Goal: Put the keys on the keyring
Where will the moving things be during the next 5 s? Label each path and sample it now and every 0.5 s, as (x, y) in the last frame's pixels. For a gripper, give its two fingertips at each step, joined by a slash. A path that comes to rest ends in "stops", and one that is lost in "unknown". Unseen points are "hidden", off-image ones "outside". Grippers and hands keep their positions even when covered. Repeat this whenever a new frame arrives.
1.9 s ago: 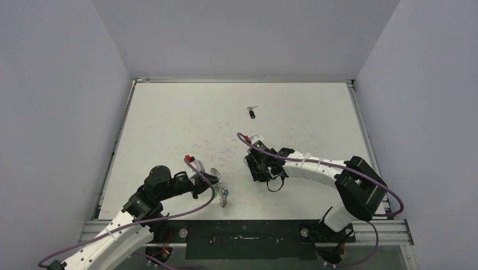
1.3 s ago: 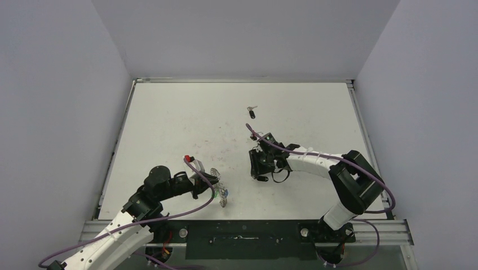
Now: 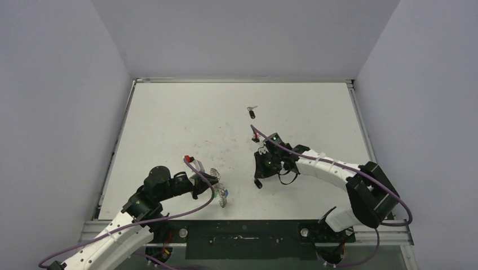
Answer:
black-headed key: (258, 183) (244, 185) (233, 186) (227, 188) (226, 186) (225, 186) (225, 186) (225, 186) (226, 186) hidden hidden
robot's right gripper: (255, 177)/(257, 177) (239, 176)/(241, 175) (231, 182)/(232, 180) (223, 182)/(224, 181) (223, 179)/(224, 177) (223, 178)/(224, 176) (223, 178)/(224, 177) (224, 178)/(225, 177) (224, 178)/(225, 176) (224, 178)/(225, 176) (228, 178)/(238, 162)

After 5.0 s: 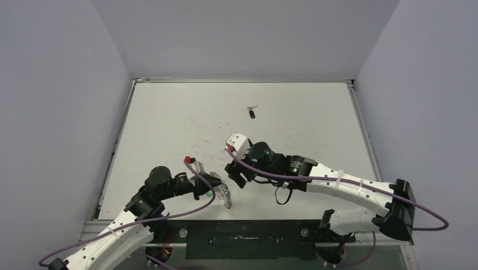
metal keyring disc with wire loops: (221, 190) (222, 190) (223, 191) (224, 191) (223, 190) (224, 191) (224, 192) (224, 192) (227, 190) (231, 188) (231, 189)
green-tagged key: (210, 194) (212, 193) (214, 193) (216, 192) (218, 192) (221, 192) (220, 191) (220, 190) stops
blue-tagged key: hidden hidden hidden hidden (227, 198) (226, 198) hidden (227, 199) (231, 197) (237, 194) (237, 195)
robot's left gripper: (221, 180)/(222, 182) (221, 180)/(222, 182) (223, 180)/(223, 182) (224, 181)/(224, 182) (224, 181)/(224, 182) (224, 181)/(224, 182) (224, 181)/(224, 183) (224, 181)/(224, 182) (220, 177)/(221, 183) (222, 176)/(224, 184) (227, 172)/(229, 177)
robot's right gripper: (229, 175)/(240, 159) (234, 174)/(246, 153) (232, 184)/(235, 166) (227, 186)/(227, 175) (225, 185)/(225, 178) (225, 183)/(225, 175) (224, 184)/(224, 178) (224, 184)/(224, 181) (228, 181)/(228, 179) stops

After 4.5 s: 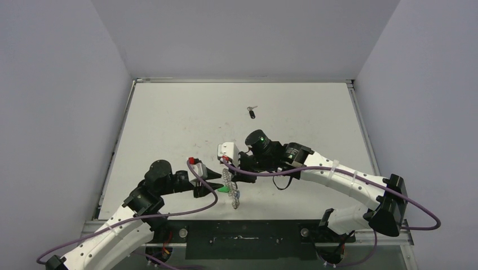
green-tagged key: (223, 189) (224, 189) (224, 189) (223, 189) (221, 189) (217, 193) (222, 191) (227, 189) (231, 185) (229, 180) (233, 185)
robot's right gripper: (231, 179)/(232, 177) (231, 180)/(231, 178) (231, 180)/(231, 178) (230, 180)/(230, 178) (232, 179)/(234, 166) (230, 184)/(229, 173) (225, 179)/(225, 175) (227, 180)/(227, 178) (231, 173)/(231, 171) (231, 178)/(231, 176) (231, 179)/(231, 177)

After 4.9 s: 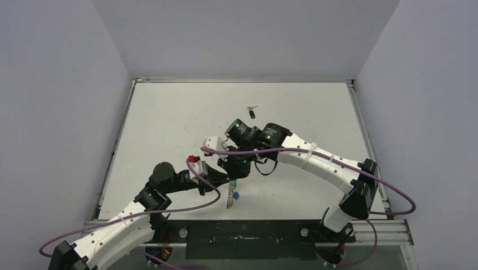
green-tagged key: (233, 184) (234, 187) (233, 188) (228, 189) (226, 189) (226, 189) (229, 186) (231, 189) (228, 196) (239, 194) (241, 193)
robot's right gripper: (231, 179)/(231, 177) (231, 180)/(231, 178) (226, 179)/(229, 167) (236, 183)/(236, 171) (232, 181)/(230, 168) (229, 182)/(228, 179) (232, 179)/(231, 177) (233, 172)/(234, 170) (233, 181)/(233, 179) stops

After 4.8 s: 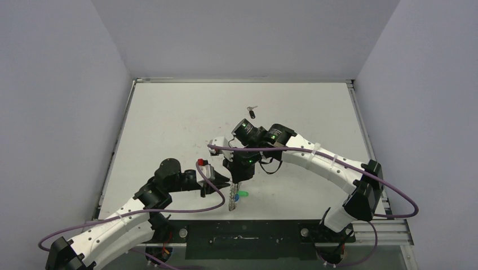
robot's right gripper: (234, 182)/(234, 180) (233, 184)/(233, 182) (233, 183)/(233, 181) (233, 183)/(234, 181) (233, 178)/(234, 170) (235, 186)/(233, 177) (229, 180)/(228, 176) (229, 180)/(229, 178) stops

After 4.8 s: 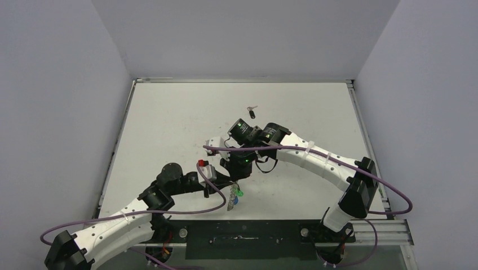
metal keyring disc with wire loops: (233, 190) (233, 191) (234, 191) (234, 189) (239, 191) (254, 196) (253, 196) (251, 197) (247, 197) (242, 198) (239, 197)
black-headed key: (238, 186) (239, 186) (239, 185) hidden hidden (260, 198) (260, 198) (258, 198) (255, 198) (250, 198) (246, 197)
green-tagged key: (240, 193) (239, 193) (238, 192) (239, 191) (239, 191) (234, 190) (233, 190) (230, 189) (228, 188) hidden (219, 193)
robot's left gripper: (232, 179)/(233, 182) (230, 179)/(231, 184) (232, 182)/(233, 184) (232, 181)/(232, 183) (231, 180)/(231, 182) (230, 178)/(230, 180) (227, 175)/(232, 185) (216, 179)/(229, 185) (213, 186)/(227, 190) (213, 190)/(224, 191) (220, 179)/(227, 179)
robot's right gripper: (232, 180)/(232, 178) (232, 180)/(232, 178) (232, 181)/(233, 179) (232, 182)/(233, 180) (232, 179)/(234, 169) (241, 175)/(244, 159) (263, 163)/(281, 152) (274, 188)/(289, 189) (245, 184)/(257, 183) (253, 185)/(266, 183) (245, 195)/(255, 195)

